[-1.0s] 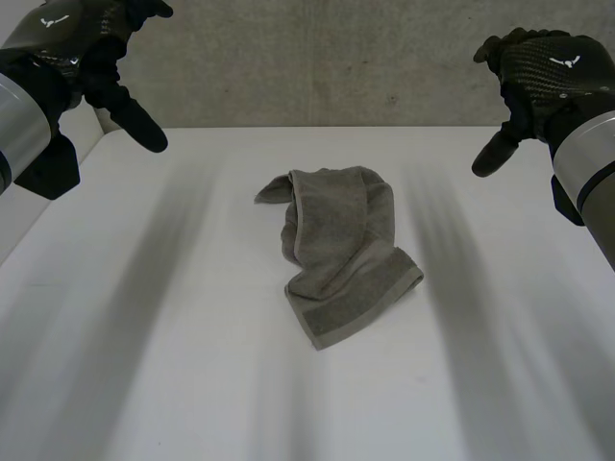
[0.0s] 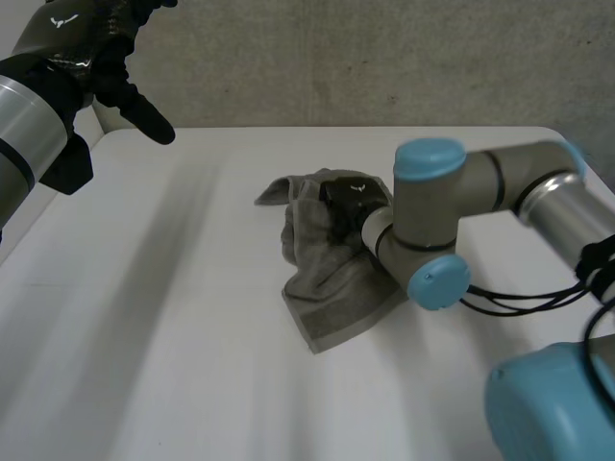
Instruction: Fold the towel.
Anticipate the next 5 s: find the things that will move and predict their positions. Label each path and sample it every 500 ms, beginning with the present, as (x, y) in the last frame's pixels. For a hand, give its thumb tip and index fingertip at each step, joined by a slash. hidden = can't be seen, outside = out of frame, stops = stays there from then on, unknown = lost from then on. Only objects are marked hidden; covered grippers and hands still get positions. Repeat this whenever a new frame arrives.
gray towel: (342, 252) (342, 300) (350, 320) (354, 322) (361, 324) (333, 282) (279, 265) (283, 286) (275, 277) stops
left hand: (168, 137)/(176, 3) (190, 203)/(212, 84) (239, 318)/(284, 227) (271, 338)/(314, 276) (286, 288)/(305, 270) (213, 213)/(227, 196) (195, 195)/(209, 177) (219, 216)/(231, 199) (213, 201)/(226, 184) (195, 204)/(206, 186) (189, 205)/(200, 187)
right hand: (333, 240)/(322, 197) (383, 342)/(315, 292) (429, 370)/(356, 283) (437, 397)/(383, 295) (457, 371)/(414, 275) (452, 255)/(438, 236) (427, 201)/(406, 173) (383, 238)/(360, 147) (306, 308)/(311, 217) (369, 275)/(380, 192) (376, 285)/(381, 198)

